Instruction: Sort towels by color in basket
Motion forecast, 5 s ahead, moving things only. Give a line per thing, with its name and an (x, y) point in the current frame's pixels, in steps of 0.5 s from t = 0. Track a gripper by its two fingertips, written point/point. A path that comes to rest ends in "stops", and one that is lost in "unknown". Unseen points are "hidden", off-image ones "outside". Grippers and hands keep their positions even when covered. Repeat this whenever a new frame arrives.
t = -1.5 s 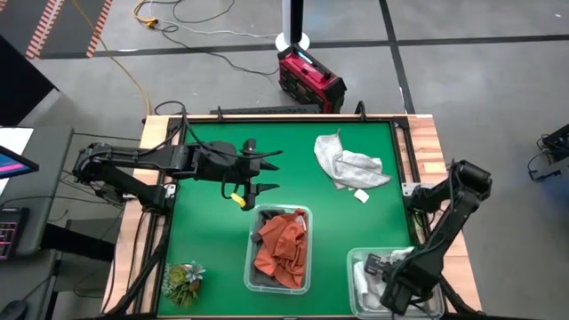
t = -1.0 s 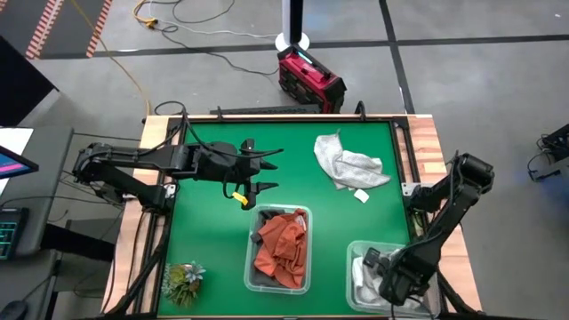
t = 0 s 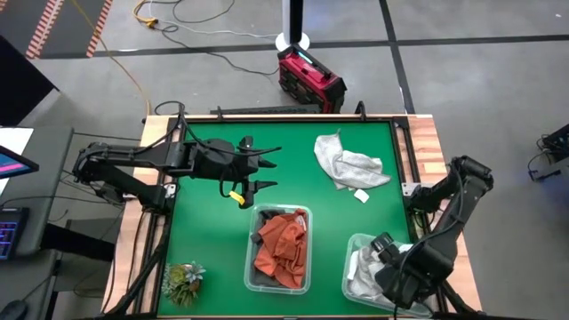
robot's right gripper: (396, 274)/(387, 261) (404, 276)/(394, 261) (388, 286)/(380, 275) (389, 284)/(384, 276) (407, 267)/(402, 260) (400, 269)/(398, 265) (394, 254)/(392, 251) (392, 257)/(392, 257) (371, 212)/(370, 209) (357, 168)/(359, 164) (338, 169)/(348, 156)

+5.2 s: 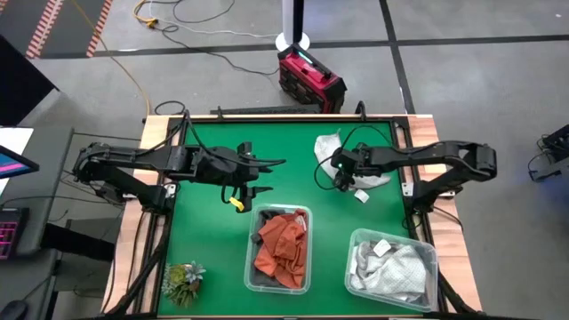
white waffle towel: (349, 165) (347, 172) (346, 187) (363, 220) (394, 251) (399, 261) (395, 263) (392, 265) (388, 265) (385, 263) (381, 262)
robot's right gripper: (339, 173)/(348, 161) (343, 185)/(348, 179) (349, 188)/(350, 187) (383, 206)/(382, 205) (424, 247)/(421, 245) (404, 250)/(404, 249) (370, 260)/(370, 258) (390, 272)/(390, 271) (396, 277)/(394, 276) (387, 265)/(386, 263) (380, 263)/(379, 262)

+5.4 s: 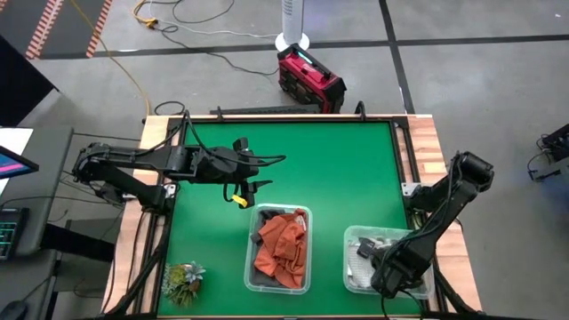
robot's left gripper: (271, 166)/(272, 180) (271, 165)/(273, 180) (271, 165)/(273, 180) (271, 165)/(273, 180) (270, 166)/(272, 180) (268, 167)/(270, 181) (269, 167)/(271, 181) (268, 167)/(270, 181) (269, 167)/(271, 181) (269, 167)/(271, 181) (277, 175)/(276, 191)
robot's right gripper: (378, 267)/(376, 265) (381, 268)/(374, 259) (390, 265)/(383, 253) (367, 272)/(359, 262) (364, 272)/(358, 264) (394, 265)/(390, 257) (405, 269)/(403, 265) (411, 255)/(410, 252) (405, 255)/(403, 252) (401, 260)/(397, 250) (379, 222)/(379, 213)

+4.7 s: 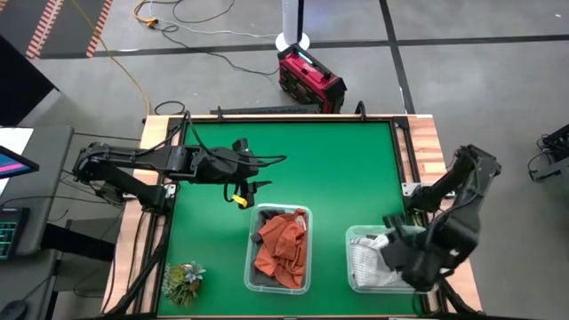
robot's left gripper: (270, 166)/(272, 181) (275, 173)/(275, 189) (249, 168)/(251, 182) (244, 169)/(246, 182) (234, 164)/(236, 177) (228, 165)/(231, 178) (217, 163)/(222, 175) stops
robot's right gripper: (391, 255)/(386, 245) (378, 211)/(379, 204) (366, 196)/(367, 191) (350, 202)/(351, 197) (353, 195)/(354, 190) (361, 183)/(362, 178) (362, 163)/(363, 160) (359, 160)/(360, 157) (356, 169)/(357, 167) (354, 176)/(354, 174) (354, 177)/(354, 174)

